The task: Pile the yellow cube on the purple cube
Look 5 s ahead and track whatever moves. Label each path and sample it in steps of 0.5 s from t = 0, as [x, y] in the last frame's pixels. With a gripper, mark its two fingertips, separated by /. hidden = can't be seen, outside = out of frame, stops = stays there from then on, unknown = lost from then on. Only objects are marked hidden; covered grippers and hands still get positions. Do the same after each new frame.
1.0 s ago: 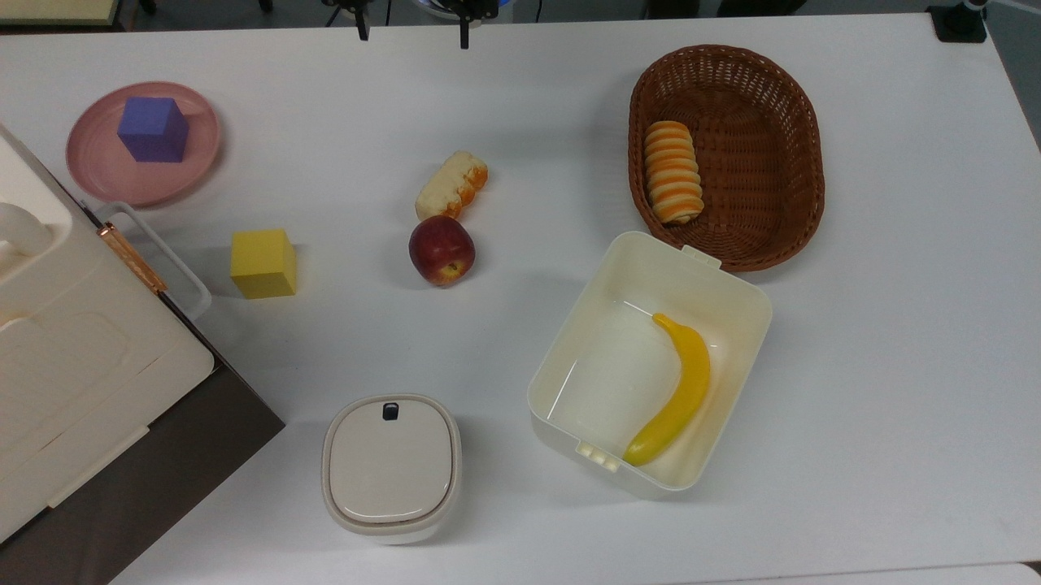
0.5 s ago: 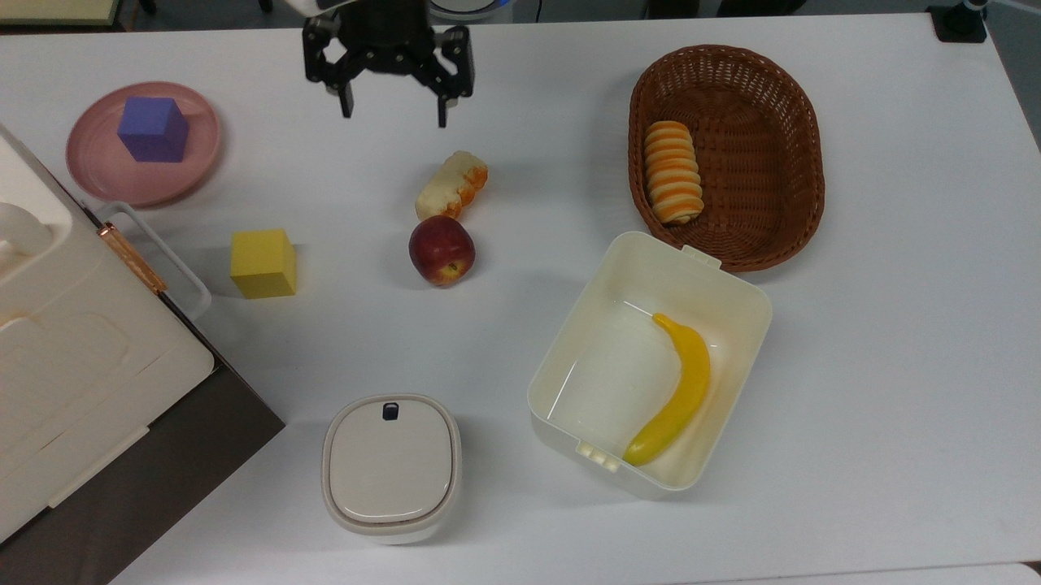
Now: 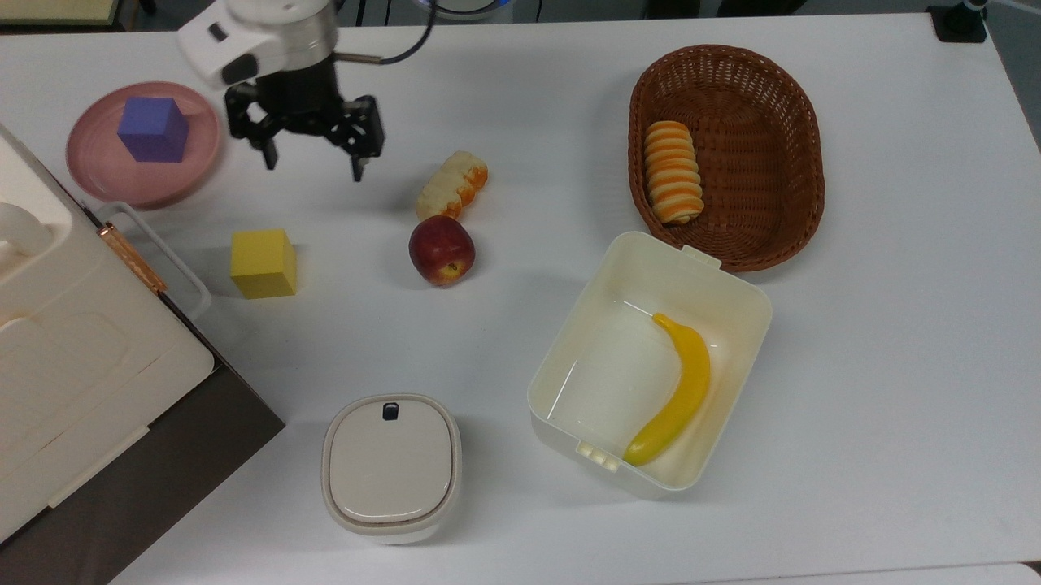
yellow cube: [263, 263] [263, 264] [261, 271] [260, 276] [270, 281] [272, 281] [268, 281] [268, 283] [256, 276] [223, 219] [179, 149]
gripper: [277, 164]/[355, 174] [229, 209]/[303, 213] [229, 245]/[301, 249] [224, 258]/[296, 262] [220, 250]/[293, 254] [226, 253]/[298, 256] [215, 266]/[289, 260] [225, 276]/[294, 266] [232, 283]/[280, 277] [206, 225]/[255, 221] [149, 137]/[195, 132]

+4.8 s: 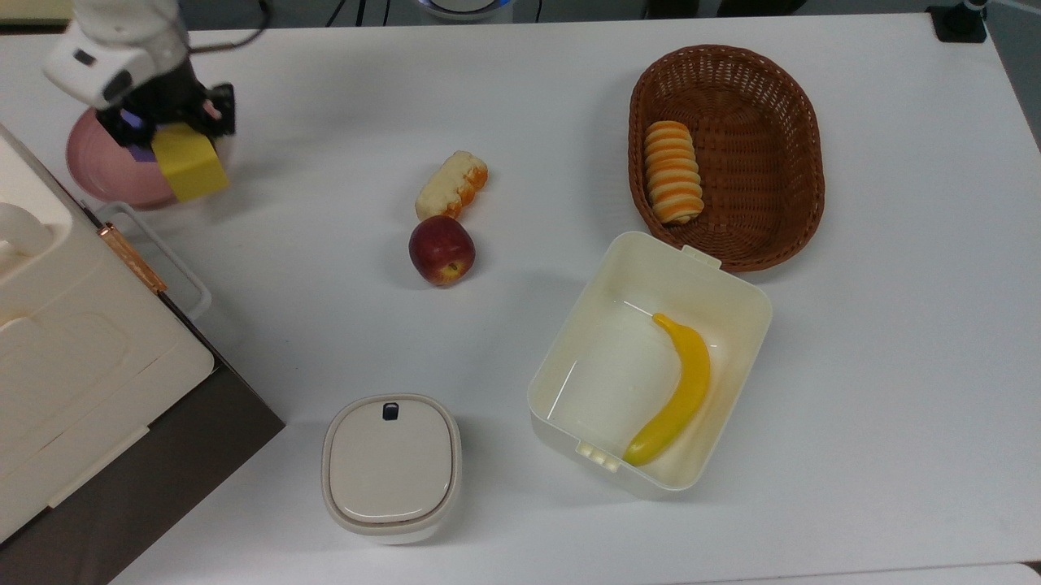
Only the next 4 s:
yellow cube: [190, 161] [156, 125] [128, 96] [119, 88] [130, 92] stops
gripper: [167, 162]/[213, 157] [130, 116]/[175, 110] [108, 90]/[151, 86] [105, 86]/[147, 84] [94, 83]/[159, 78] [89, 75]/[158, 69] [134, 84]/[210, 75] [306, 130]/[386, 127] [369, 49]/[458, 55]

